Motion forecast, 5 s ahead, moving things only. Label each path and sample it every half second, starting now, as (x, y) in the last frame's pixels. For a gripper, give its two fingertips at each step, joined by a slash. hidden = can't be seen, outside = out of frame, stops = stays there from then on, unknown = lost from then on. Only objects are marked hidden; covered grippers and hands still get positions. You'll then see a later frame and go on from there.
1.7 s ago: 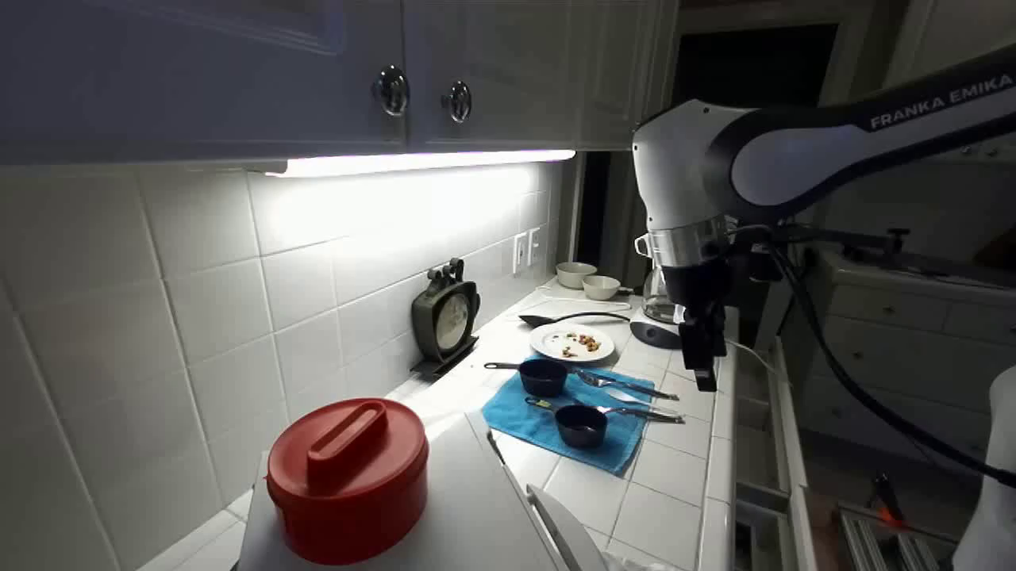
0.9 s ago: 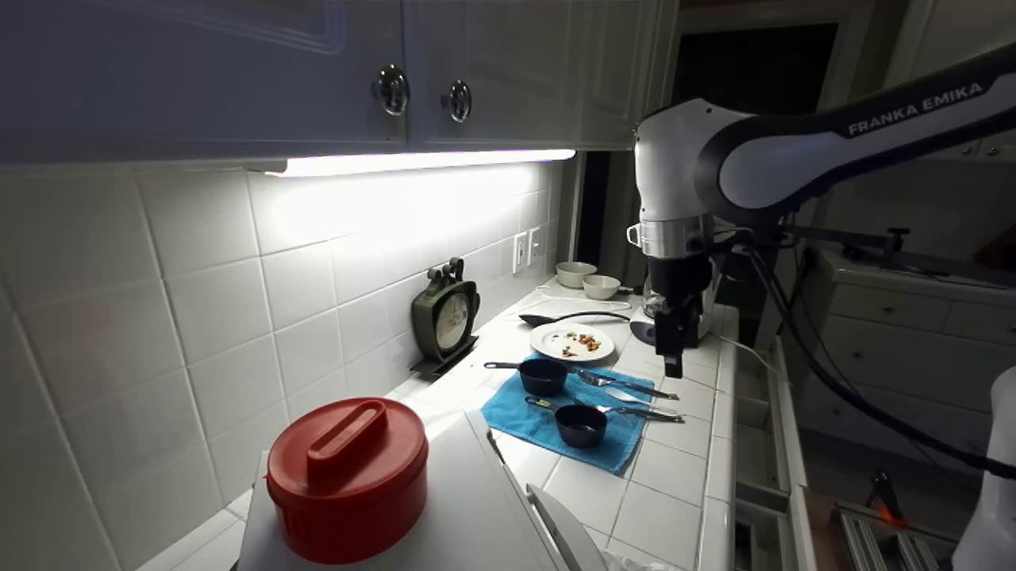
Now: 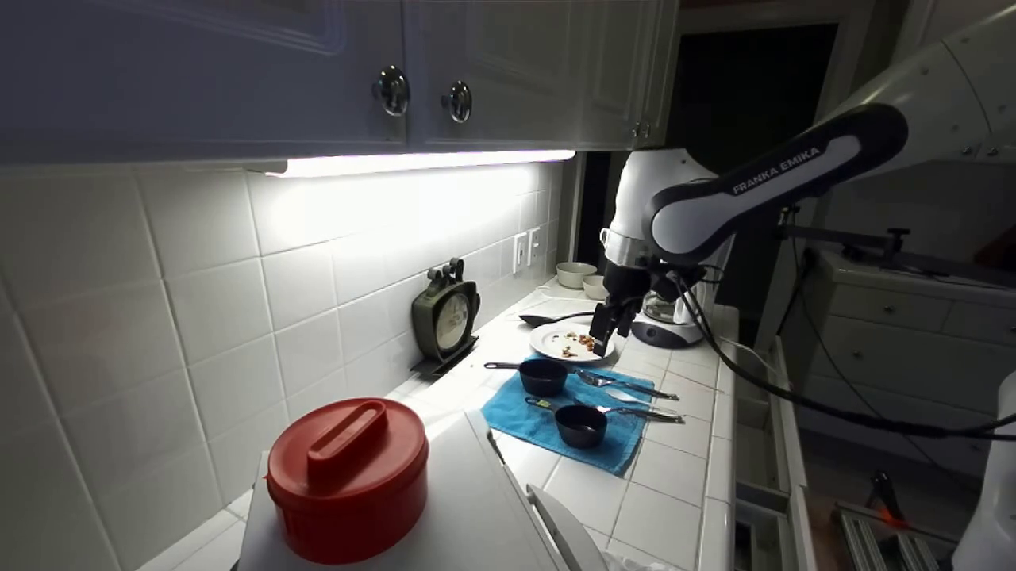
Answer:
gripper: (622, 335)/(600, 353) (601, 323)/(577, 338) (580, 332)/(552, 342) (567, 337)/(535, 343) (560, 343)/(527, 347) (560, 349)/(525, 351) (551, 357)/(530, 358) (547, 356)/(528, 357) (548, 360)/(521, 362) (541, 366)/(533, 366) (542, 364)/(530, 365)

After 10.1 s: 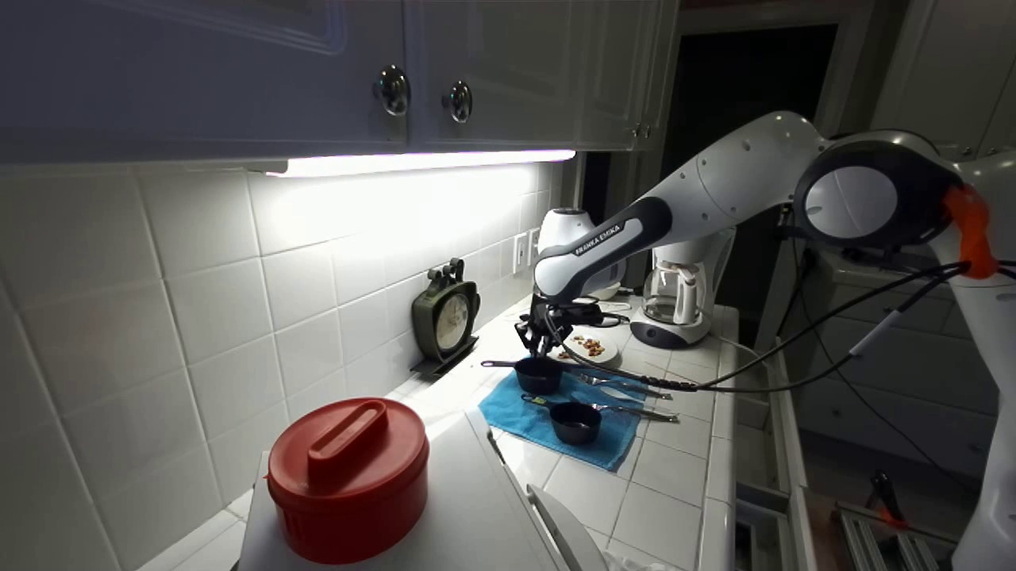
gripper: (543, 359)/(534, 360) (540, 361)/(537, 361) (541, 360)/(538, 360) (540, 352)/(537, 352) (544, 344)/(541, 344) (568, 349)/(558, 350) (573, 338)/(543, 339) (569, 347)/(532, 346) (565, 353)/(529, 350) (557, 353)/(525, 349) (550, 353)/(518, 350)

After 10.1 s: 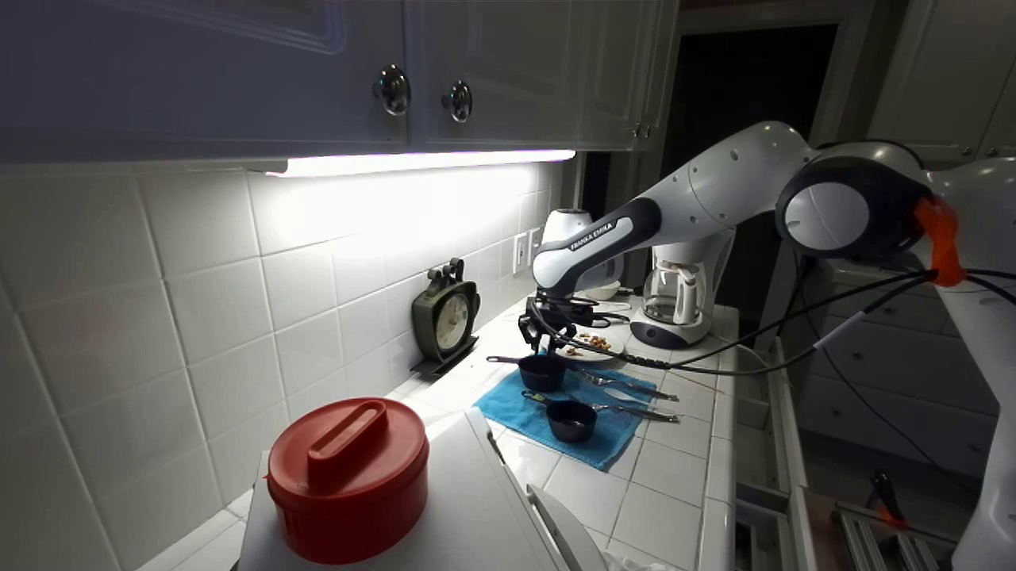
gripper: (547, 359)/(537, 358) (544, 359)/(540, 359) (544, 357)/(540, 357) (543, 352)/(539, 352) (550, 340)/(547, 340) (574, 343)/(570, 342) (593, 345)/(576, 342) (596, 339)/(561, 332) (578, 346)/(546, 341) (566, 351)/(544, 348) (558, 353)/(539, 352)

